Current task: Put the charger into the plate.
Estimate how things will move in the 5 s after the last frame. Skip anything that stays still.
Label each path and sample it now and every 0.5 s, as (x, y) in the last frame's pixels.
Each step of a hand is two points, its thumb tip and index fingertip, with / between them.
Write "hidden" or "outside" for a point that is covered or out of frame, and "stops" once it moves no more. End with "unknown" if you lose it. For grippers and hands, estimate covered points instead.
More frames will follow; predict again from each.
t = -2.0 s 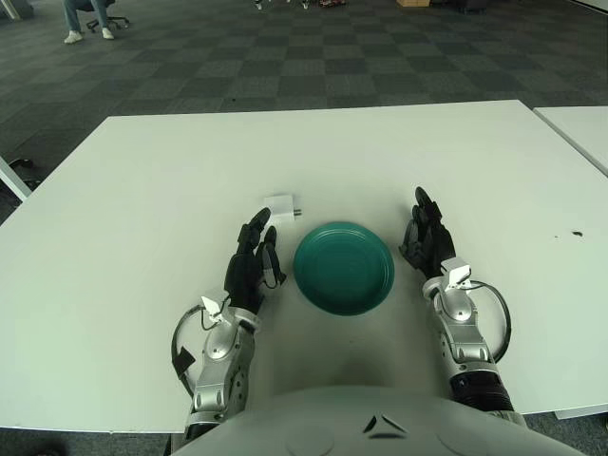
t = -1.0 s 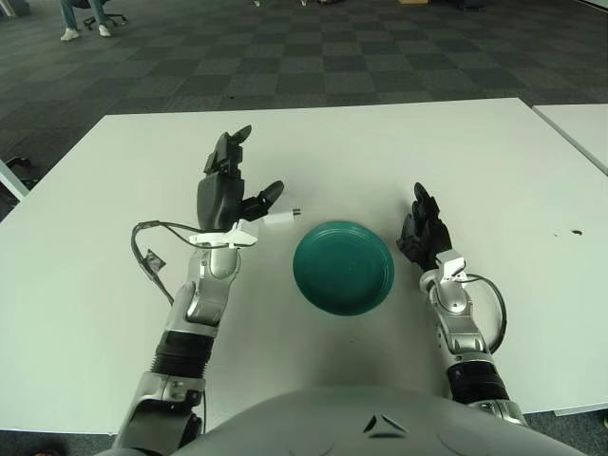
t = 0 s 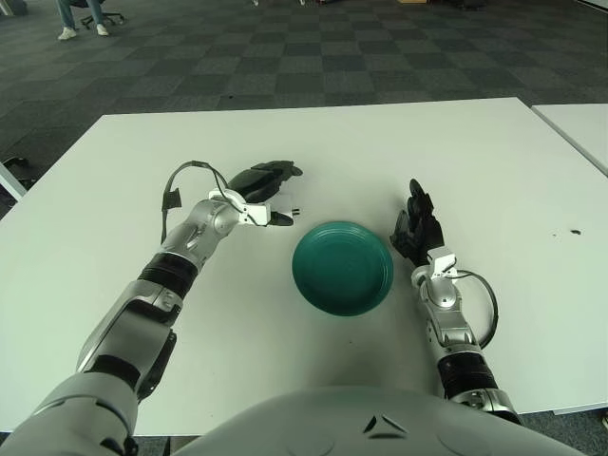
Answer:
white charger: (280, 209) (280, 209) (279, 207) (278, 205) (278, 205) (279, 205) (282, 202) (284, 199) (288, 198) (289, 196) (303, 199)
left robot hand: (292, 222)/(301, 173) (288, 218)/(295, 175) (286, 216)/(291, 177) (286, 217)/(288, 180) (285, 219)/(287, 184) (286, 219)/(288, 185) (286, 219)/(291, 186) (284, 217)/(294, 187) (284, 216)/(299, 188) (284, 214)/(301, 184) (297, 219)/(318, 186)

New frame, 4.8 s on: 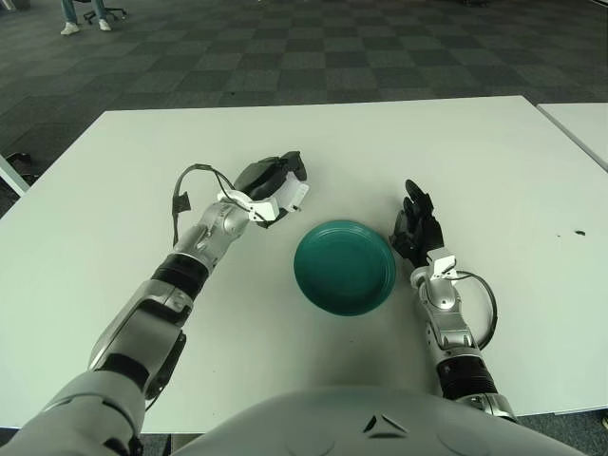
white charger: (291, 193) (321, 209) (329, 230) (342, 249) (340, 258) (341, 258) (342, 253) stops
left robot hand: (286, 211)/(304, 180) (314, 232)/(340, 195) (324, 252)/(349, 213) (334, 271)/(364, 234) (333, 277)/(363, 247) (332, 276)/(362, 246) (334, 271)/(360, 239) (341, 265)/(364, 225) (339, 268)/(364, 221) (329, 229)/(346, 172) (294, 195)/(290, 149)
right robot hand: (401, 210)/(408, 180) (400, 211)/(407, 181) (400, 213)/(409, 182) (394, 229)/(408, 190) (396, 234)/(408, 196) (397, 232)/(407, 196) (400, 222)/(408, 187) (389, 224)/(400, 186) (384, 227)/(395, 186) (394, 219)/(405, 184) (399, 213)/(408, 182)

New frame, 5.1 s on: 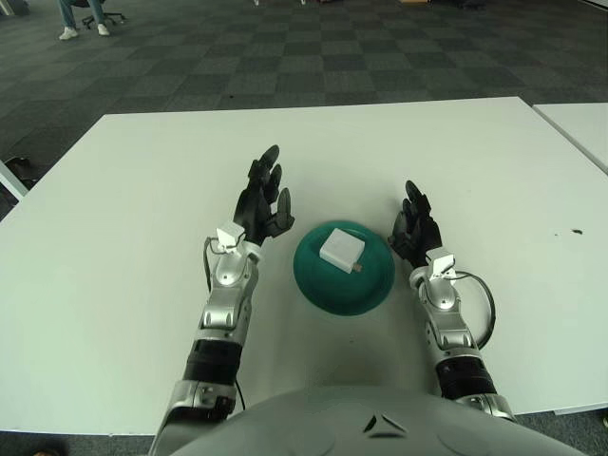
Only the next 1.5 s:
left robot hand: (286, 189)/(276, 146) (278, 209)/(267, 169) (272, 227)/(258, 189) (269, 237)/(254, 198)
right robot hand: (400, 212)/(409, 181) (403, 215)/(410, 184) (409, 218)/(415, 188) (415, 221)/(421, 193)

